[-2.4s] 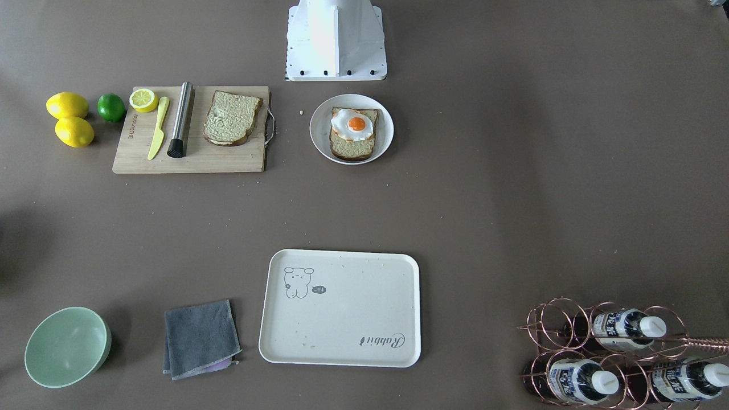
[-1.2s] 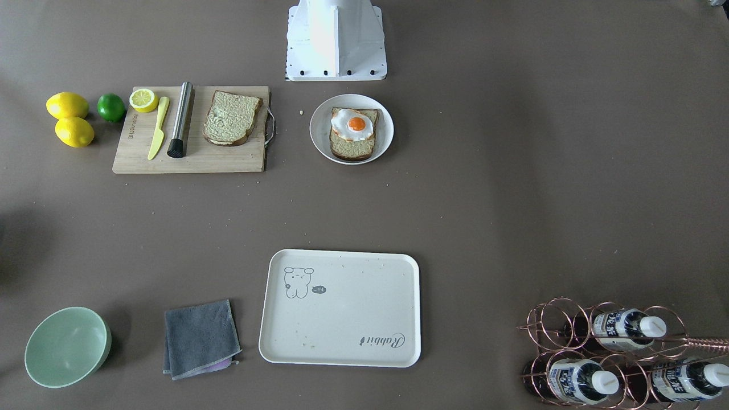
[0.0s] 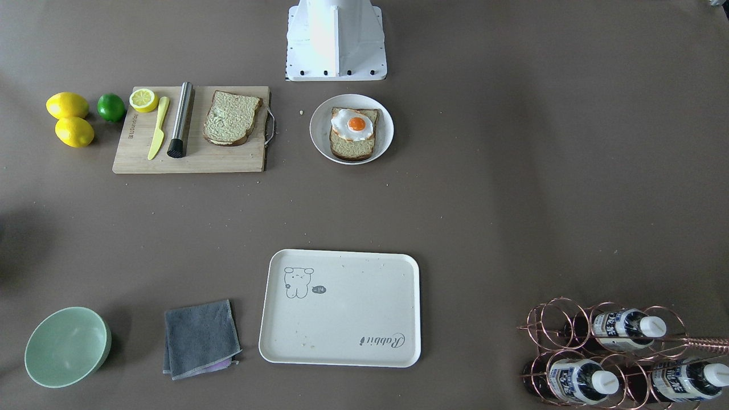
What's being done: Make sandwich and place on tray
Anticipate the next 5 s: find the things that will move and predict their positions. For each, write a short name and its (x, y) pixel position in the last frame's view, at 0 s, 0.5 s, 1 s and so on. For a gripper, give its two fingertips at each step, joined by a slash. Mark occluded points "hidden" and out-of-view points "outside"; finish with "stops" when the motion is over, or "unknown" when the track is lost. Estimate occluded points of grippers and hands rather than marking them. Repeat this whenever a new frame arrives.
robot's left gripper: outside outside outside outside outside outside outside outside/(724, 132) outside/(713, 139) (669, 168)/(632, 165) (569, 170)/(535, 167)
robot's right gripper: outside outside outside outside outside outside outside outside outside outside (69, 182)/(25, 194)

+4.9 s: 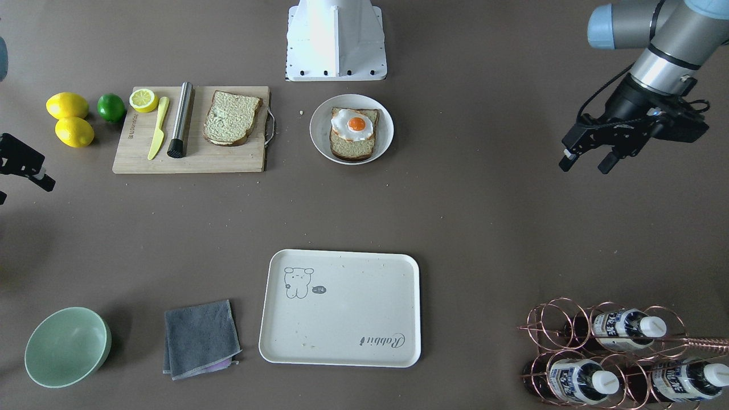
plain bread slice: (232, 117) (232, 117) (232, 117) (232, 117) (232, 117) (233, 117) (234, 117) (235, 117) (248, 112) (266, 108) (299, 111)
robot's left gripper: (595, 172)/(559, 170) (519, 159)/(486, 155) (490, 149)/(457, 146) (468, 149)/(434, 147) (460, 149)/(425, 146) (456, 147)/(422, 146) (454, 148)/(420, 146) (453, 149)/(419, 147) stops
robot's right gripper: (51, 187)/(5, 199) (116, 162)/(76, 171) (188, 132)/(151, 140) (223, 118)/(189, 126) (227, 112)/(195, 118) (221, 112)/(197, 117) (223, 112)/(200, 116) (212, 116)/(209, 117) (220, 112)/(218, 113) (246, 104)/(245, 104) (298, 109)/(297, 110)

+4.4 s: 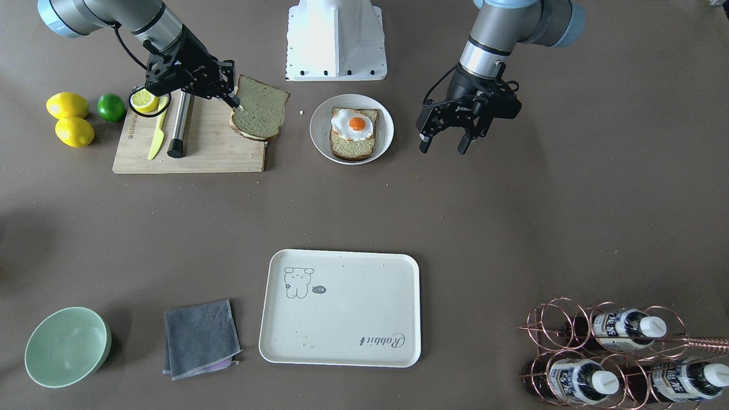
plain bread slice: (260, 107) (293, 111) (327, 115) (352, 119) (353, 124) (353, 125) (353, 125) (353, 125) (353, 126) stops
robot's left gripper: (451, 152)/(417, 150) (451, 153)/(417, 152) (452, 154)/(418, 153) (453, 155)/(419, 154) (452, 155)/(418, 155) (443, 153)/(409, 153) (421, 140)/(390, 138) (396, 132)/(381, 131) (395, 131)/(381, 131) (395, 132)/(382, 132) (389, 131)/(386, 131)
robot's right gripper: (237, 104)/(236, 105) (291, 110)/(290, 110) (322, 111)/(321, 111) (330, 118)/(328, 119) (344, 112)/(322, 121) (339, 111)/(307, 124) (303, 129)/(271, 140) (282, 142)/(250, 151) stops

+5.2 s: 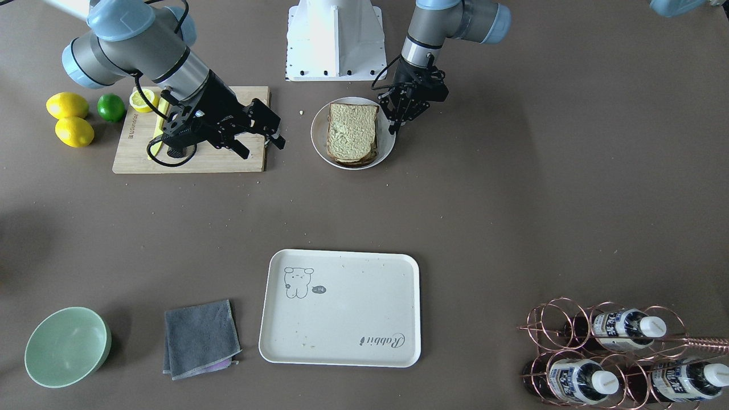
plain bread slice: (352, 132) (347, 138) (343, 143) (342, 182) (344, 247) (346, 311) (343, 316) (340, 311) stops
round white plate: (353, 132) (348, 137) (343, 142) (342, 181) (344, 244) (346, 308) (343, 312) (340, 306) stops
bread slice with egg topping: (353, 139) (349, 145) (345, 150) (344, 188) (347, 251) (349, 314) (346, 318) (343, 312) stops
robot's left gripper: (387, 131)/(386, 131) (381, 126)/(380, 125) (379, 143)/(378, 143) (366, 193)/(365, 194) (378, 266)/(378, 266) (383, 284)/(382, 284) (374, 275)/(373, 276) (380, 276)/(379, 276) (391, 277)/(382, 282) (408, 260)/(393, 269) (446, 214)/(416, 225)
robot's right gripper: (281, 146)/(249, 155) (281, 145)/(248, 154) (252, 132)/(220, 141) (214, 122)/(183, 130) (203, 128)/(172, 134) (201, 131)/(170, 137) (197, 136)/(167, 142) (197, 138)/(166, 143) (196, 139)/(166, 145) (195, 139)/(164, 145) (180, 144)/(149, 150)

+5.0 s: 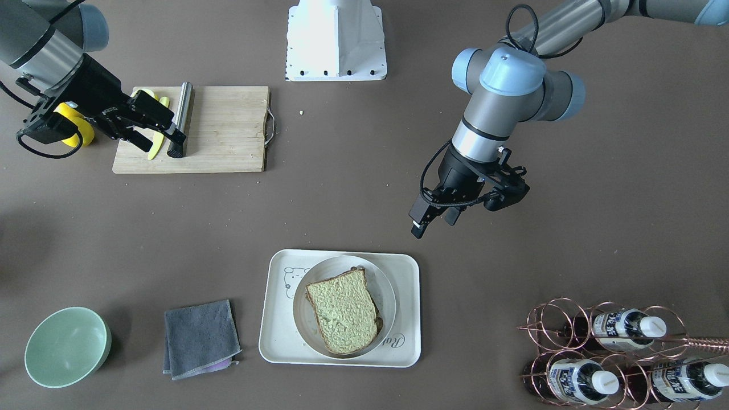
robot's left gripper: (448, 212)/(417, 222) (511, 187)/(477, 191) (610, 180)/(570, 183) (724, 152)/(679, 152) outside/(728, 131) outside/(712, 135) outside/(712, 128) outside/(718, 121) stops
robot's right gripper: (179, 144)/(148, 150) (118, 171)/(82, 178) (17, 178)/outside outside outside outside outside outside outside stops

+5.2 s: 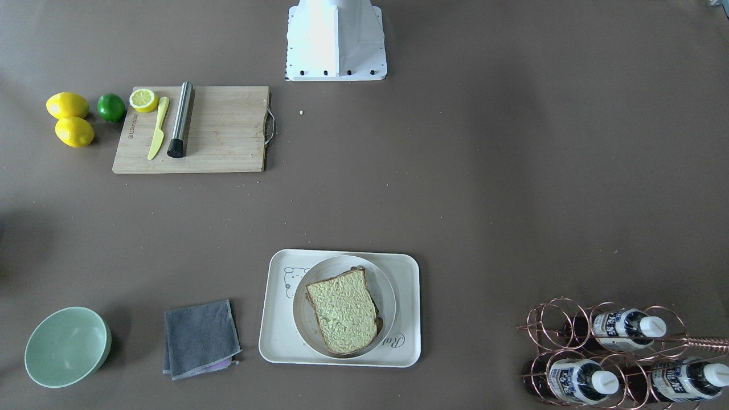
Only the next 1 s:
robot's left gripper: outside/(718, 118) outside/(719, 119) outside

